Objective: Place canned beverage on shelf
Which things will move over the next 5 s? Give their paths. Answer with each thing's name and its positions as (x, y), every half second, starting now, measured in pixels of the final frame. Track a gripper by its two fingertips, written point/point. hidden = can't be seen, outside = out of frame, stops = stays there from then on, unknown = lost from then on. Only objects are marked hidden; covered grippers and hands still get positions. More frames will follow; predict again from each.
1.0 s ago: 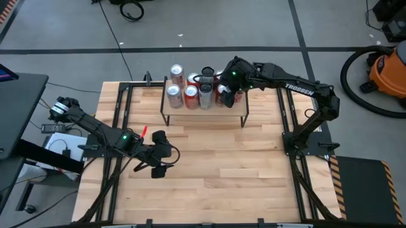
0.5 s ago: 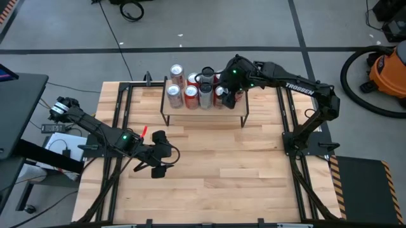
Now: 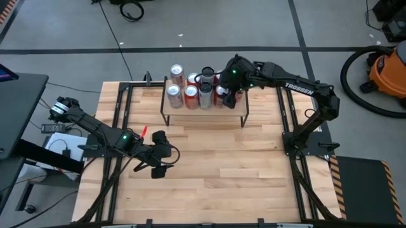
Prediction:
robot's left gripper: (174, 148)/(174, 166) (176, 140)/(177, 159) (172, 132)/(174, 151) (165, 129)/(168, 147) (158, 126)/(161, 143) (158, 129)/(160, 146) (160, 139)/(158, 156) stops
robot's right gripper: (219, 98)/(222, 85) (219, 92)/(225, 77) (224, 103)/(229, 87) (232, 124)/(237, 108) (242, 131)/(244, 116) (248, 125)/(248, 113) stops

